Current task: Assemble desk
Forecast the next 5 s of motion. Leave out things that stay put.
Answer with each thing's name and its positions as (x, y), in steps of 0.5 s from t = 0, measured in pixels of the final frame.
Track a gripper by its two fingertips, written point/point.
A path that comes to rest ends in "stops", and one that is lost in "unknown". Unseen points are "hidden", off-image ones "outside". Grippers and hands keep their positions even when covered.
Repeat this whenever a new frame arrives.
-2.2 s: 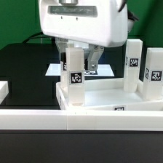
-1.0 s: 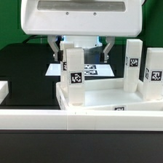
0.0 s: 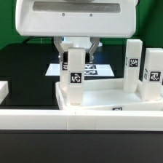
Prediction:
gripper: (68, 61)/(84, 61) (69, 61)/(84, 62) (71, 61)/(83, 63) (78, 61)/(83, 64) (79, 61)/(81, 64) (73, 60)/(91, 66) (70, 60)/(99, 65) (66, 61)/(100, 64) (61, 63)/(96, 63) (70, 63)/(86, 63) (68, 63)/(84, 63)

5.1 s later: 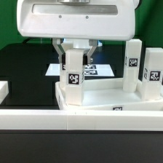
white desk leg: (75, 78) (76, 78) (77, 78) (78, 78) (79, 78) (79, 78) (79, 78) (79, 78) (77, 78) (75, 78) (77, 79)
gripper: (68, 63)/(83, 63) (71, 62)/(83, 65) (74, 62)/(81, 65) (78, 63)/(80, 66) (72, 61)/(86, 67) (68, 61)/(94, 67) (63, 62)/(96, 65) (60, 63)/(96, 64) (66, 63)/(88, 63) (69, 63)/(85, 64) (71, 63)/(84, 65)

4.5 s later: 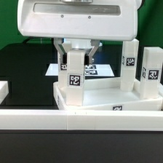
white desk leg: (75, 78) (77, 79) (78, 79) (79, 79) (79, 79) (79, 79) (79, 79) (79, 79) (79, 79) (77, 79) (75, 79)
gripper: (69, 63)/(85, 64) (71, 63)/(84, 65) (74, 62)/(82, 65) (78, 62)/(80, 65) (77, 62)/(81, 68) (72, 61)/(89, 68) (66, 62)/(95, 67) (62, 64)/(96, 67) (64, 65)/(92, 66) (70, 65)/(86, 66) (68, 65)/(83, 66)

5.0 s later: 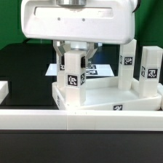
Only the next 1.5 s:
gripper: (68, 65)/(83, 66) (72, 64)/(82, 67) (75, 64)/(80, 67) (72, 62)/(85, 69)

